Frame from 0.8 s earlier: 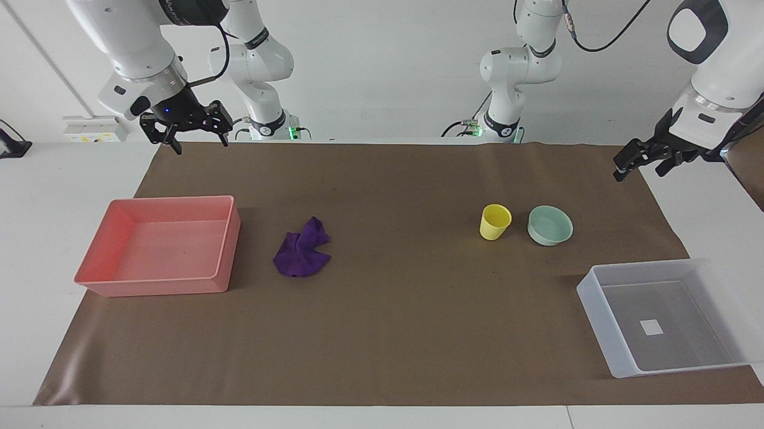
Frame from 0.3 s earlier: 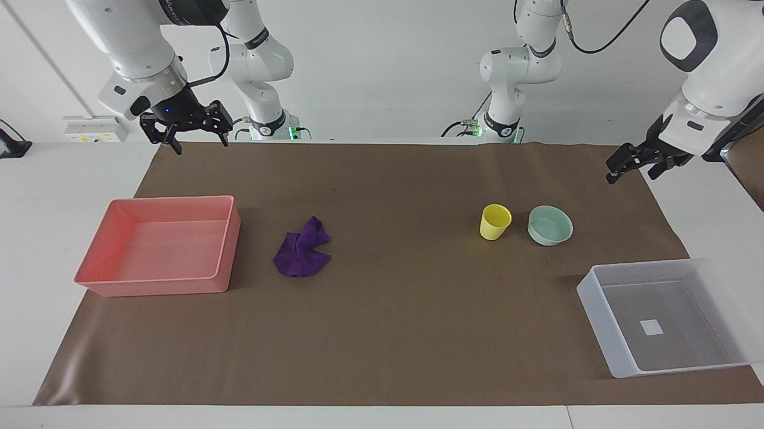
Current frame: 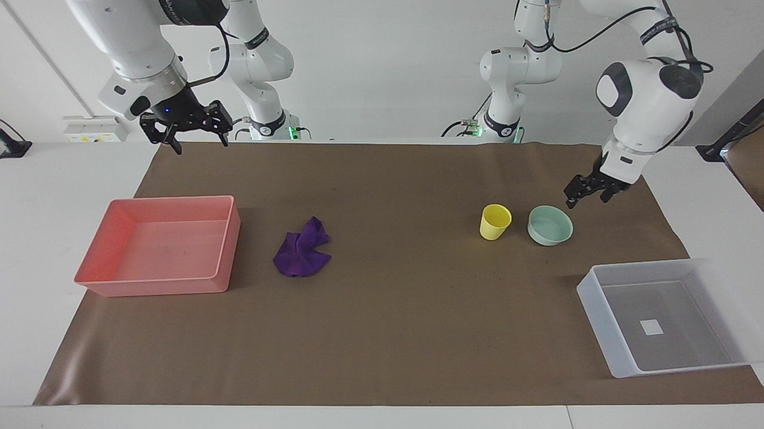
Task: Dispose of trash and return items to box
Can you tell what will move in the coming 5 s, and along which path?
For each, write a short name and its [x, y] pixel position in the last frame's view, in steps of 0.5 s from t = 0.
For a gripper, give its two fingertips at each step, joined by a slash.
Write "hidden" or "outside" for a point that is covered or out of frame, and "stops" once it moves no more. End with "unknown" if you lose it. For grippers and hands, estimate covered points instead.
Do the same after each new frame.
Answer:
pale green bowl: [550, 225] [550, 225] [543, 227] [557, 212] [641, 237] [657, 297] [661, 325] stops
crumpled purple cloth: [302, 250] [302, 250] [302, 250] [302, 250] [302, 250] [302, 251] [291, 250] [259, 243] [206, 233] [187, 239] [196, 246]
robot's left gripper: [570, 206]/[601, 201] [540, 222]/[566, 216] [549, 227]/[553, 226] [573, 207]/[575, 206] [662, 241]/[663, 241] [676, 308]/[677, 307] [673, 325]/[681, 318] [675, 308]/[701, 292] [645, 183]/[678, 172] [541, 196]/[573, 188] [501, 212]/[529, 206]
robot's right gripper: [181, 151]/[224, 144] [183, 149]/[225, 142] [210, 177]/[251, 168] [257, 231]/[293, 221] [277, 252]/[308, 244] [290, 252]/[301, 249] [291, 255]/[295, 255] [253, 238]/[257, 238] [187, 228]/[192, 228] [173, 235]/[176, 235] [187, 242]/[192, 241]

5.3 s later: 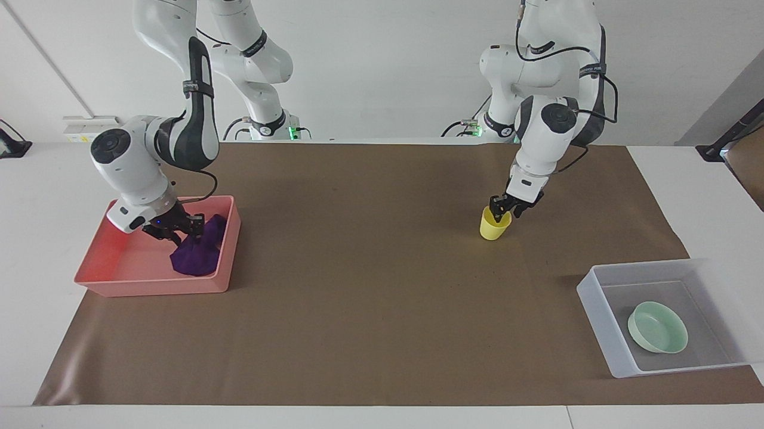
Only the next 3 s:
yellow cup: [494, 222] [500, 221] [605, 227] [674, 290] [664, 316] stops
robot's left gripper: [497, 221]/[516, 216] [507, 222]/[508, 222] [633, 218]/[633, 218] [679, 289]/[680, 288] [671, 312]/[673, 309] [661, 283]/[686, 269] [612, 183]/[646, 177]
robot's right gripper: [181, 242]/[197, 241] [176, 230]/[213, 225] [189, 207]/[228, 203] [184, 172]/[226, 165] [187, 151]/[228, 143] stops

